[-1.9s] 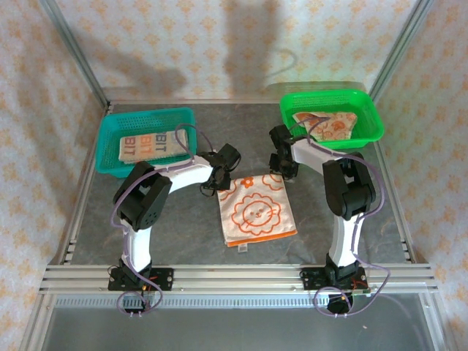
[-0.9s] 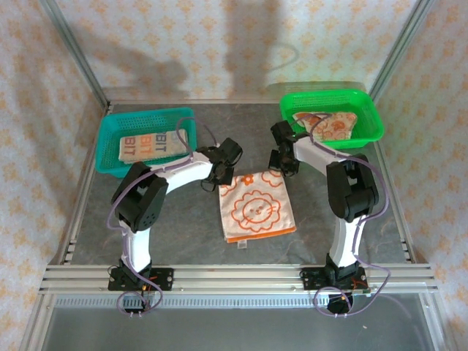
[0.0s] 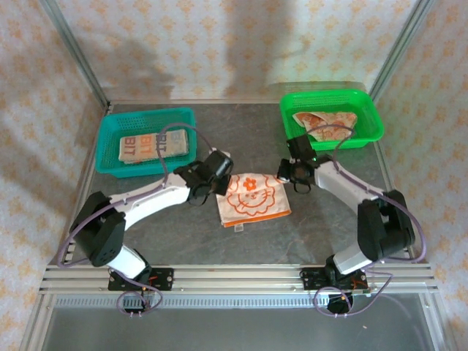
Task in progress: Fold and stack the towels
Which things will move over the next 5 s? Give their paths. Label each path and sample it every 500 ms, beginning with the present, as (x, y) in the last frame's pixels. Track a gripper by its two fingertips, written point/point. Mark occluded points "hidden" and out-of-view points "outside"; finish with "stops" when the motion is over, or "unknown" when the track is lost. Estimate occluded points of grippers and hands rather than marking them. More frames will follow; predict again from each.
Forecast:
white towel with orange flower and lion print: (253, 199) (254, 201) (254, 202) (254, 203) (254, 203) (255, 203) (256, 205) stops
robot's left gripper: (219, 179)/(219, 179) (213, 197)/(226, 200) (217, 204)/(224, 205) (218, 206)/(225, 206) (219, 207)/(225, 208) (222, 207)/(222, 207) (223, 208)/(223, 208) (224, 219)/(224, 219) (215, 222)/(229, 221) (217, 208)/(232, 206) (220, 212)/(233, 209)
robot's right gripper: (285, 174)/(285, 174) (281, 189)/(292, 192) (280, 191)/(287, 193) (283, 192)/(290, 194) (284, 196)/(288, 197) (287, 198)/(287, 198) (291, 199)/(291, 199) (294, 209)/(294, 209) (290, 208)/(299, 210) (277, 201)/(285, 203) (274, 202)/(281, 204)

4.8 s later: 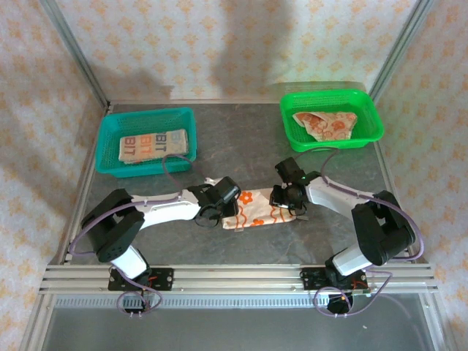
white towel with orange flower and lion print: (258, 208) (254, 208) (248, 203) (230, 177) (212, 146) (198, 139) (184, 131) (171, 127) (164, 135) (159, 139) (174, 125)
robot's left gripper: (220, 210)/(233, 208) (221, 212)/(225, 211) (219, 206)/(219, 206) (214, 154)/(214, 154) (209, 120)/(209, 120) (185, 111)/(185, 111) (149, 111)/(149, 111) (140, 114)/(140, 114) (141, 122)/(141, 122) (141, 124)/(141, 124) (161, 90)/(161, 90)
robot's right gripper: (274, 202)/(281, 204) (274, 201)/(281, 203) (268, 187)/(291, 192) (267, 174)/(292, 180) (265, 171)/(290, 176) (263, 170)/(288, 175) (260, 170)/(285, 174) (257, 169)/(282, 173) stops

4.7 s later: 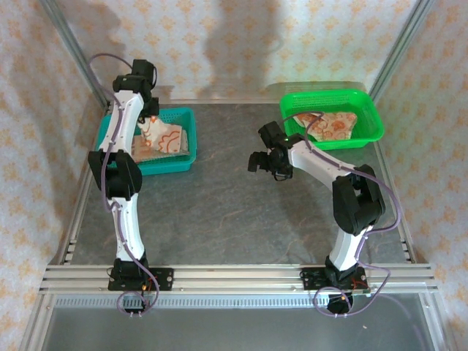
white towel with orange flower and lion print: (160, 135) (183, 118) (204, 112) (197, 117) (185, 122) (176, 127) (172, 131) (168, 137) (165, 137) (161, 139) (157, 140)
robot's left gripper: (143, 114)/(143, 114) (170, 87)/(170, 87) (196, 90)/(196, 90) (191, 94)/(191, 94) (162, 104)/(162, 104) (148, 125)/(148, 125) (150, 125)/(150, 125) (148, 127)/(149, 127) (144, 121)/(145, 121) (141, 120)/(141, 120) (123, 129)/(148, 131)

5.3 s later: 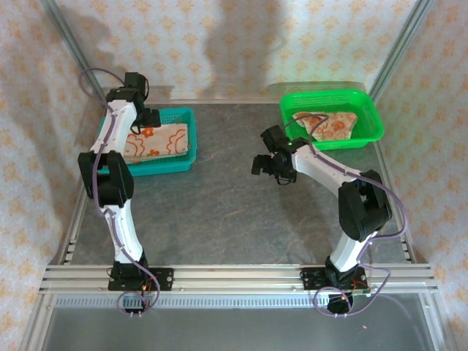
orange rabbit-print towel: (327, 125) (327, 125) (327, 125) (327, 125) (326, 125) (326, 118) (307, 104) (268, 121) (257, 164) (261, 178) (261, 177)
robot's left gripper: (125, 126)/(151, 124) (132, 135)/(159, 128) (163, 156)/(190, 150) (161, 162)/(188, 156) (158, 162)/(185, 156) (160, 162)/(187, 156) (170, 158)/(196, 152) (171, 156)/(197, 150) (175, 162)/(200, 157) (214, 189)/(226, 188) (227, 203)/(236, 204)
robot's right gripper: (259, 172)/(284, 177) (262, 159)/(287, 163) (299, 116)/(322, 126) (324, 115)/(341, 127) (325, 131)/(328, 133) (339, 100)/(339, 100) (316, 63)/(316, 63) (273, 73)/(273, 73) (256, 171)/(266, 173) (266, 182)/(277, 184) (277, 191)/(289, 194)

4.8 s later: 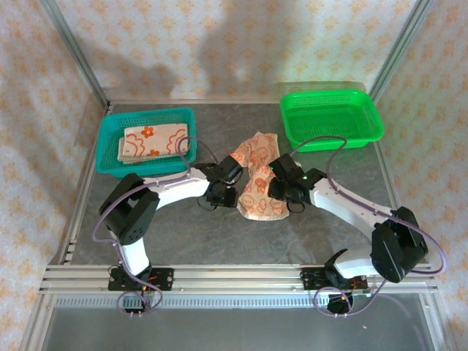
orange rabbit-print towel: (261, 178) (261, 177) (260, 176) (249, 183) (249, 183) (249, 183) (249, 183) (249, 184) (246, 158) (243, 134) (235, 123)
robot's left gripper: (224, 202)/(232, 203) (231, 200)/(240, 201) (232, 199)/(237, 200) (205, 214)/(212, 215) (207, 210)/(216, 211) (204, 211)/(213, 212) (206, 211)/(214, 212) (208, 211)/(208, 211) (214, 160)/(214, 160) (207, 100)/(207, 100) (200, 86)/(200, 85)
robot's right gripper: (275, 190)/(286, 193) (280, 195)/(291, 198) (282, 198)/(293, 202) (280, 199)/(291, 202) (276, 202)/(287, 205) (265, 214)/(276, 216) (266, 222)/(273, 222) (266, 222)/(266, 222) (262, 166)/(262, 166) (271, 102)/(271, 102) (270, 80)/(270, 80)

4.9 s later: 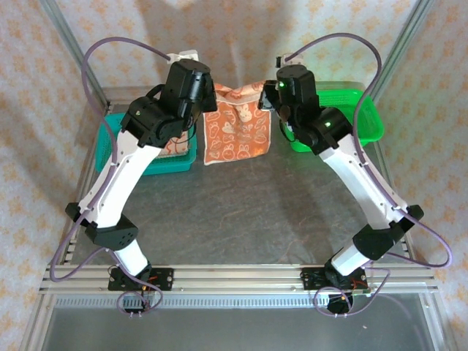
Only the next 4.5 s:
orange rabbit-print towel: (237, 123) (225, 124) (228, 130) (234, 137) (239, 144) (244, 143) (249, 139) (250, 141) (246, 147) (244, 147)
robot's left gripper: (200, 87)/(200, 87) (185, 81)/(185, 81) (188, 96)/(188, 96) (210, 96)/(210, 96) (209, 106)/(209, 106) (201, 78)/(202, 78) (200, 89)/(200, 89) (201, 96)/(201, 96) (214, 95)/(214, 95) (215, 104)/(215, 104)
robot's right gripper: (271, 84)/(271, 84) (272, 78)/(272, 78) (286, 90)/(286, 90) (269, 92)/(269, 92) (262, 98)/(262, 98) (276, 70)/(276, 70) (288, 90)/(288, 90) (294, 92)/(294, 92) (270, 89)/(270, 89) (268, 101)/(268, 101)

